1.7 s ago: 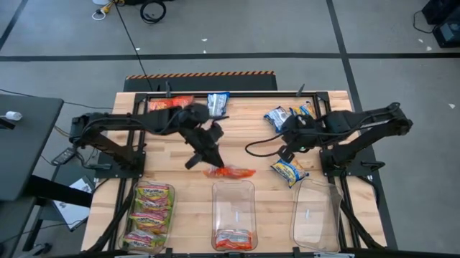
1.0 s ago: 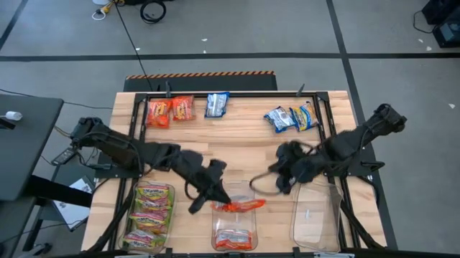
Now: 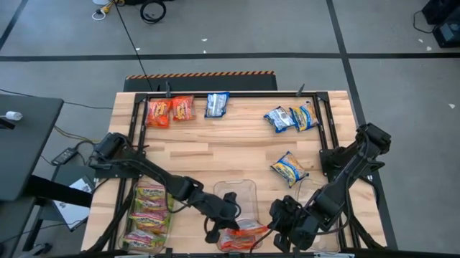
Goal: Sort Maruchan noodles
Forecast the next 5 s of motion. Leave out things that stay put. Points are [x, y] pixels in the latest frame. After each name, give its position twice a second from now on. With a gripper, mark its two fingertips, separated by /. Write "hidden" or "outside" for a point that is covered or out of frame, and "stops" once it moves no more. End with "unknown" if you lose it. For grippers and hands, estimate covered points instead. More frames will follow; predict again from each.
orange noodle packet: [244, 229] [244, 222] [243, 215] [241, 217] [241, 221] [240, 223] [247, 219] [249, 218] [249, 216] stops
orange noodle packet: [238, 240] [242, 239] [244, 239] [243, 239] [243, 239] [243, 239] [254, 243] [256, 243] [250, 232] [245, 229] [245, 229]
clear plastic bin: [236, 216] [240, 215] [241, 215] [240, 215] [240, 215] [239, 215] [250, 218] [252, 217] [249, 208] [246, 205] [246, 205]
robot's left gripper: [240, 229]/[240, 229] [240, 221]/[240, 221] [241, 218]/[241, 218] [240, 221]/[240, 221] [242, 223]/[242, 223] [241, 221]/[241, 222] [230, 210]/[229, 216] [230, 200]/[230, 206] [234, 179]/[235, 184] [232, 181]/[232, 186] [231, 153]/[232, 158]
robot's right gripper: [269, 228]/[269, 228] [265, 219]/[265, 219] [261, 222]/[259, 214] [256, 222]/[254, 210] [251, 221]/[249, 210] [252, 225]/[252, 221] [265, 223]/[265, 220] [266, 221]/[266, 217] [262, 225]/[261, 216] [260, 225]/[259, 215] [261, 211]/[261, 199]

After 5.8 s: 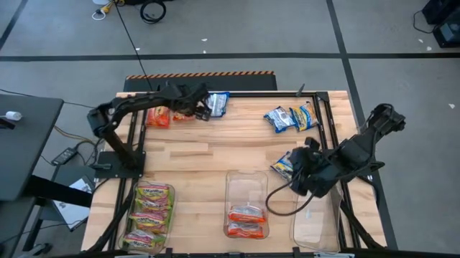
orange noodle packet: [183, 108] [183, 108] [182, 109] [181, 110] hidden [208, 128] [208, 129] [208, 129] [208, 129] [213, 129] [218, 129]
robot's left gripper: [191, 111]/[200, 115] [187, 110]/[196, 111] [188, 107]/[197, 107] [182, 114]/[189, 109] [203, 137]/[212, 133] [192, 128]/[202, 125] [194, 128]/[201, 126] [195, 131]/[200, 129] [196, 130]/[201, 128] [204, 134]/[210, 133] [208, 134]/[215, 132]
robot's right gripper: [284, 171]/[288, 160] [289, 155]/[292, 143] [296, 139]/[299, 127] [302, 138]/[304, 127] [301, 134]/[304, 122] [300, 127]/[303, 115] [298, 131]/[303, 120] [283, 128]/[288, 118] [273, 120]/[279, 111] [264, 124]/[269, 115] [263, 126]/[269, 118]

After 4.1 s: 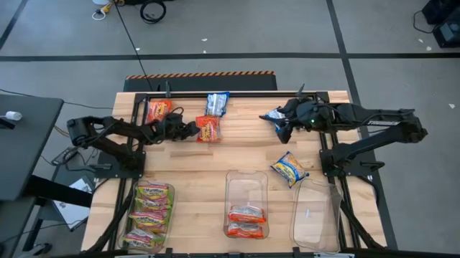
orange noodle packet: [208, 129] [214, 129] [219, 129] [229, 127] [240, 125] [248, 139] [250, 177] [248, 199] [247, 203] stops
robot's left gripper: [195, 132]/[201, 130] [205, 134]/[212, 133] [210, 134]/[217, 131] [215, 131]/[221, 131] [228, 123]/[229, 123] [242, 130]/[242, 130] [244, 177]/[244, 177] [245, 193]/[245, 193] [244, 205]/[244, 207] [245, 200]/[245, 209] [191, 142]/[197, 149]
robot's right gripper: [271, 120]/[277, 111] [264, 125]/[269, 117] [263, 126]/[269, 118] [264, 126]/[269, 118] [266, 132]/[270, 123] [282, 130]/[283, 120] [282, 131]/[282, 120] [271, 174]/[269, 163] [270, 203]/[268, 193] [274, 198]/[272, 188] [272, 185]/[271, 175]

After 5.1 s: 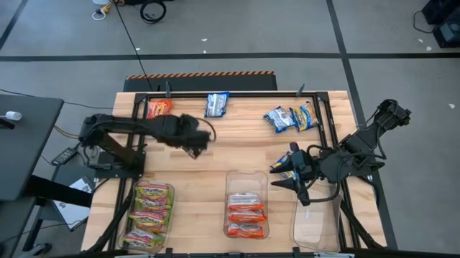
orange noodle packet: [159, 113] [159, 113] [160, 113] [167, 115] [174, 116] [195, 125] [224, 140] [230, 147] [236, 154] [239, 160] [238, 164]
robot's left gripper: [182, 136]/[189, 142] [159, 124]/[167, 126] [162, 115]/[169, 115] [160, 115]/[166, 116] [170, 119]/[170, 119] [201, 114]/[201, 114] [223, 142]/[223, 142] [235, 162]/[235, 162] [240, 162]/[240, 162] [240, 164]/[240, 164] [240, 166]/[241, 166]
robot's right gripper: [272, 184]/[270, 173] [263, 150]/[264, 139] [264, 110]/[266, 100] [263, 102]/[265, 93] [261, 106]/[264, 97] [261, 128]/[263, 121] [265, 169]/[266, 160] [254, 192]/[255, 179] [242, 179]/[250, 160] [240, 173]/[246, 157] [241, 170]/[244, 163]

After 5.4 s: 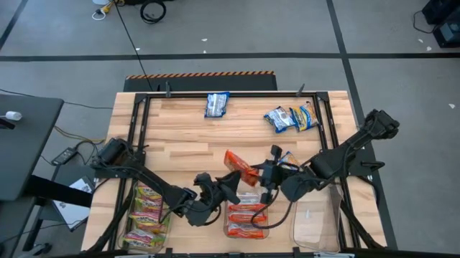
orange noodle packet: [242, 168] [252, 183] [248, 184] stops
robot's left gripper: [239, 169]/[241, 170] [220, 172]/[226, 181] [218, 170]/[223, 179] [219, 159]/[225, 167] [211, 149]/[218, 158] [203, 148]/[212, 156] [197, 152]/[206, 160] [197, 154]/[206, 163] [201, 159]/[209, 167] [205, 163]/[211, 169] [209, 158]/[216, 164]
robot's right gripper: [247, 173]/[248, 168] [259, 187]/[259, 183] [251, 190]/[250, 186] [256, 194]/[254, 184] [290, 184]/[291, 171] [285, 179]/[289, 169] [285, 173]/[287, 169] [287, 168]/[287, 168] [285, 180]/[284, 172] [276, 171]/[273, 161] [274, 167]/[272, 161]

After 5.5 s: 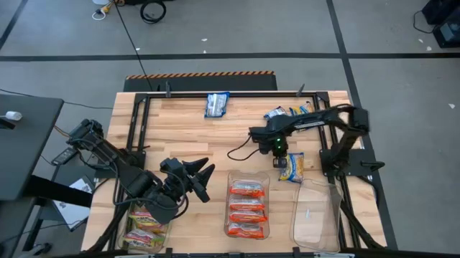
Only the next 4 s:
blue and yellow noodle packet: [291, 167] [299, 168] [307, 169] [299, 167] [282, 163] [265, 158] [264, 158] [262, 158] [268, 152]
robot's left gripper: [209, 158]/[216, 163] [209, 158]/[216, 164] [214, 156]/[221, 162] [214, 156]/[221, 162] [215, 156]/[222, 162] [216, 158]/[222, 164] [216, 156]/[223, 161] [216, 154]/[223, 159] [216, 152]/[223, 157]
robot's right gripper: [280, 157]/[280, 157] [302, 154]/[302, 154] [314, 162]/[314, 162] [293, 149]/[293, 149] [274, 139]/[274, 139] [276, 152]/[281, 150] [272, 155]/[275, 148] [269, 157]/[270, 151] [274, 150]/[274, 149]

